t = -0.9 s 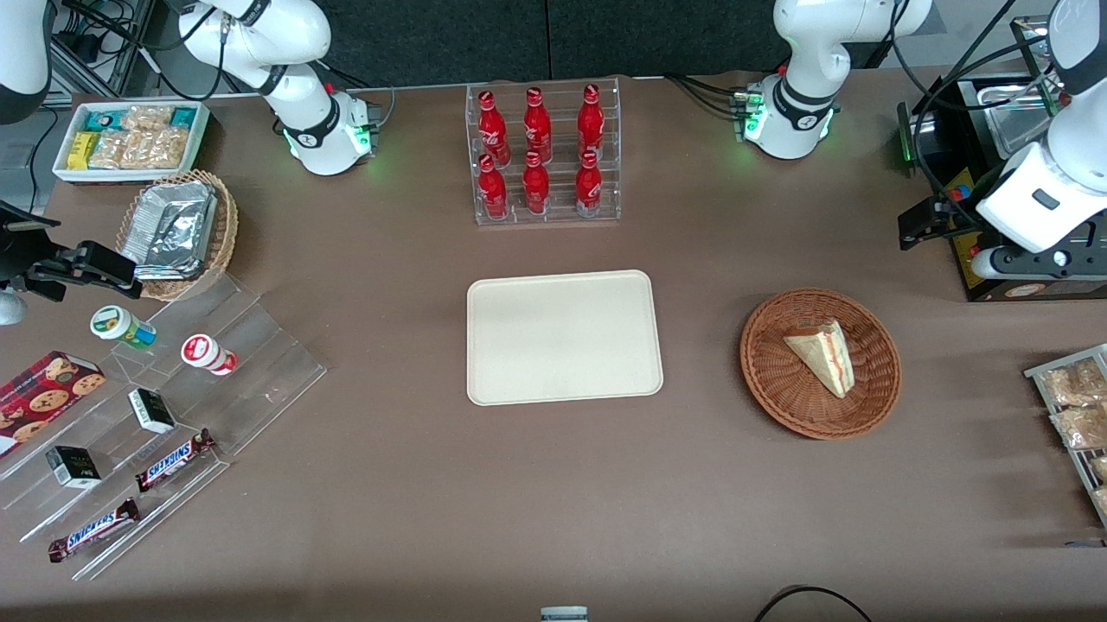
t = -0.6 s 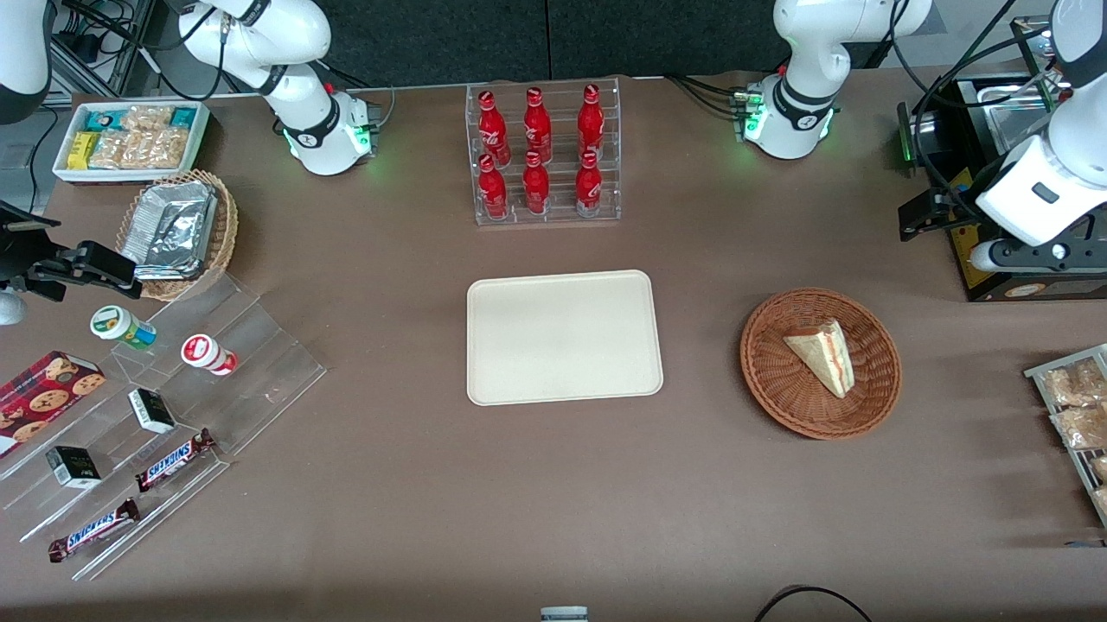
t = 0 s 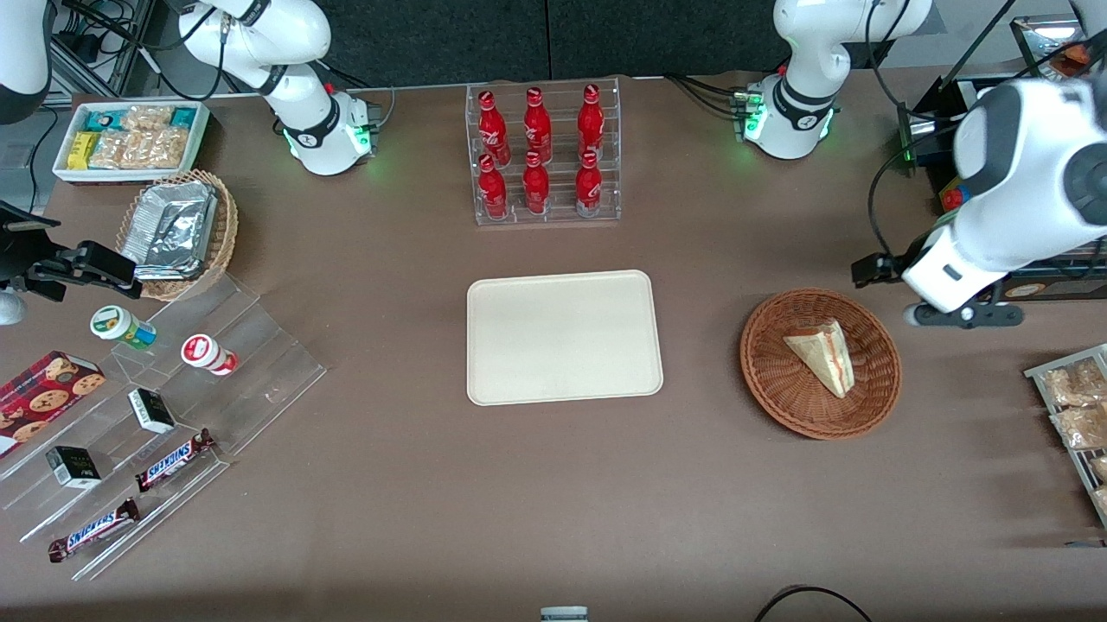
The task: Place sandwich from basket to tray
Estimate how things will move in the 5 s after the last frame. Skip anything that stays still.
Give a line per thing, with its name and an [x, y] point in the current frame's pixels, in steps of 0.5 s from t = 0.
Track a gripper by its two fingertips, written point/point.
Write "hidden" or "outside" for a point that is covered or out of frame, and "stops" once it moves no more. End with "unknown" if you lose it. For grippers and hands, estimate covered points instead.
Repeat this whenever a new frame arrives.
triangular sandwich: [825, 356] [825, 356] [825, 356] [825, 356] [823, 355] [817, 354] [728, 353] [638, 347] [594, 343] [569, 340] [569, 339]
gripper: [858, 284]/[917, 284] [836, 324]/[882, 307] [828, 352]/[864, 324] [814, 356]/[848, 329] [816, 341]/[831, 329] [816, 339]/[823, 334] [737, 329]/[746, 326] [636, 319]/[645, 318] [577, 321]/[586, 320] [569, 318]/[577, 317] [555, 322]/[585, 319]

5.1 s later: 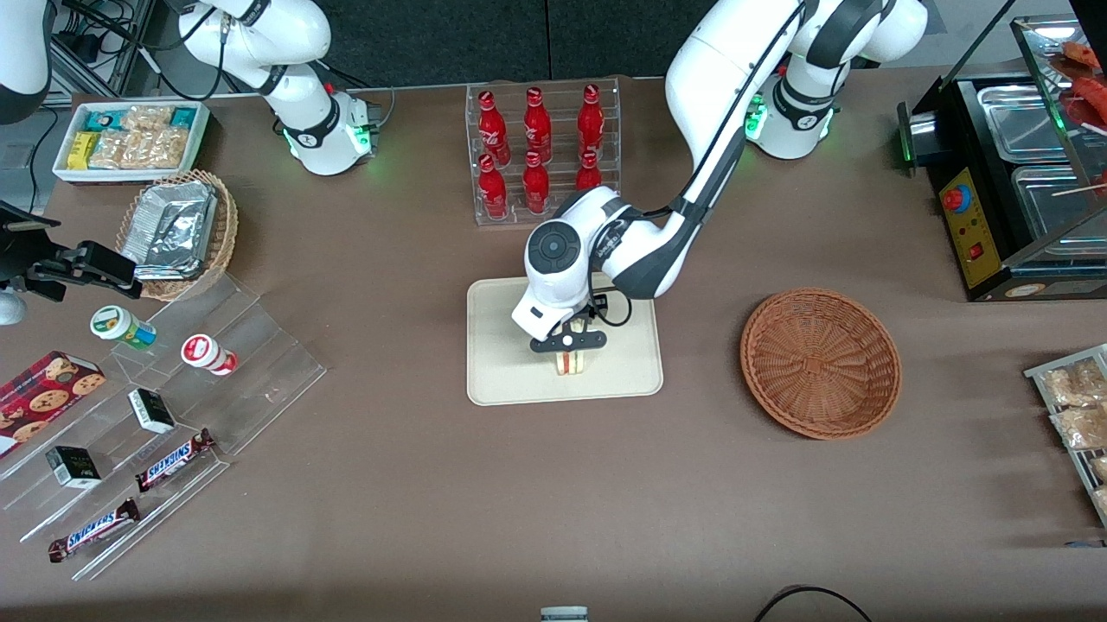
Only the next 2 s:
gripper: [551, 324]/[587, 320] [566, 333]/[614, 334] [638, 348]/[690, 351] [722, 366]/[778, 368] [795, 356]/[853, 358]

